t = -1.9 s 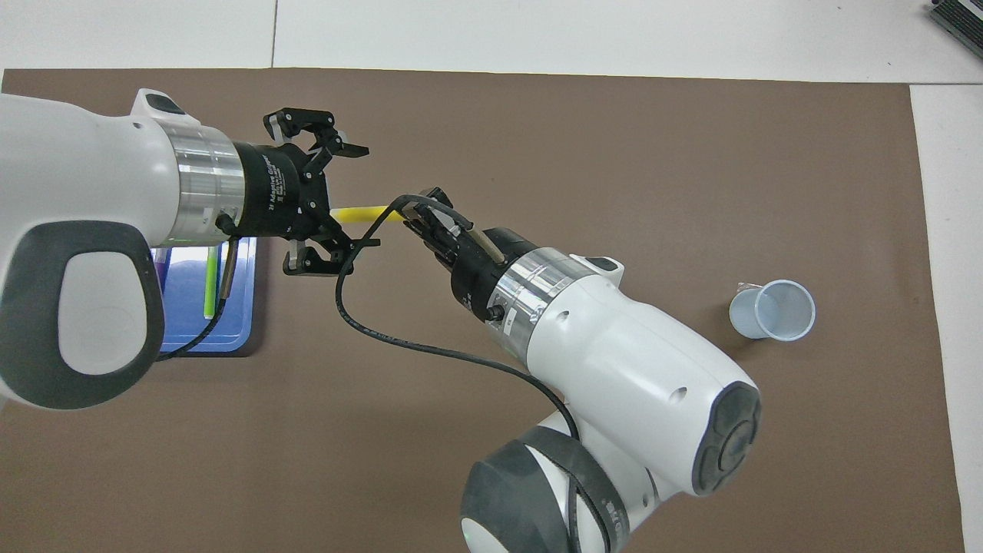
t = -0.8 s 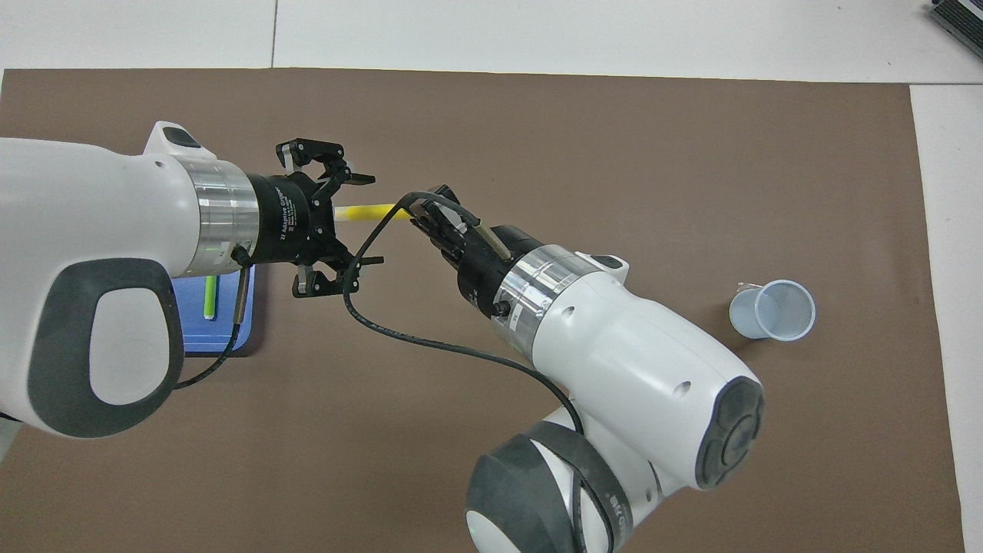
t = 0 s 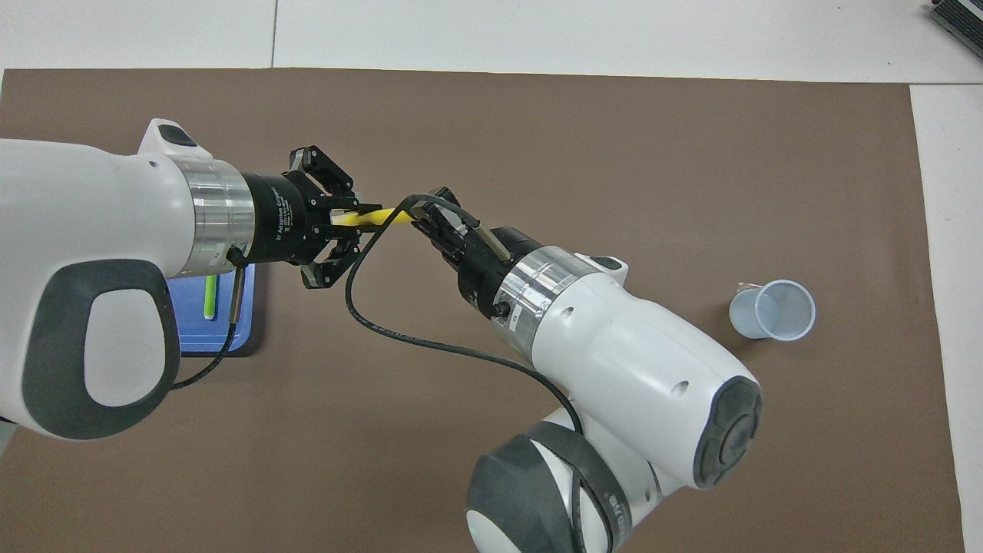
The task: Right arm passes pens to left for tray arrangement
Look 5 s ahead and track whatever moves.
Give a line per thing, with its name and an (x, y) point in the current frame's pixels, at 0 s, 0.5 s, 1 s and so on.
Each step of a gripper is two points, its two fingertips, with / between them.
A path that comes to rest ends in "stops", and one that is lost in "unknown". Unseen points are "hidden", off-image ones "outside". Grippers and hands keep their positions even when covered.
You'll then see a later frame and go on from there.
yellow pen: (379, 217) (367, 244) (302, 283) (179, 318) (87, 327) (58, 322) (77, 308) (96, 294) (110, 287) stops
robot's left gripper: (374, 208)/(375, 223) (377, 223)/(377, 238) (322, 268)/(315, 279) (174, 309)/(161, 314) (77, 328)/(63, 328) (67, 315)/(54, 315) (85, 303)/(73, 303) (102, 289)/(91, 289) (114, 281)/(104, 281) (122, 278)/(110, 278) (134, 279)/(87, 277)
robot's right gripper: (417, 215)/(410, 204) (451, 218)/(422, 170) (524, 208)/(481, 155) (601, 208)/(551, 168) (674, 234)/(616, 208) (782, 239)/(717, 226) (804, 280)/(733, 272) (806, 281)/(734, 273) (807, 290)/(735, 283) (800, 292)/(724, 289) (836, 292)/(755, 291)

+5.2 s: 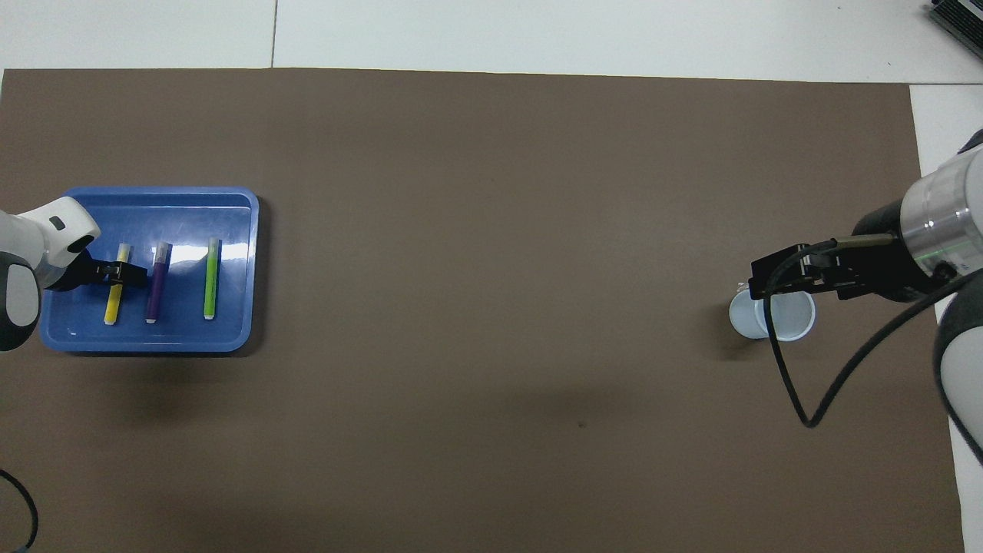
robot's left gripper: (138, 280)/(83, 277) (117, 262)/(59, 260) (96, 233)/(27, 234) (90, 227)/(12, 229) (99, 240)/(14, 245) (86, 246)/outside (74, 253)/outside (88, 265)/outside (110, 269)/(20, 275) (105, 259)/(13, 264) (105, 259)/(15, 266)
robot's right gripper: (838, 290)/(756, 289) (867, 278)/(784, 275) (856, 273)/(771, 275) (865, 273)/(780, 273) (874, 274)/(789, 272) (895, 260)/(812, 253) (906, 257)/(822, 249) stops

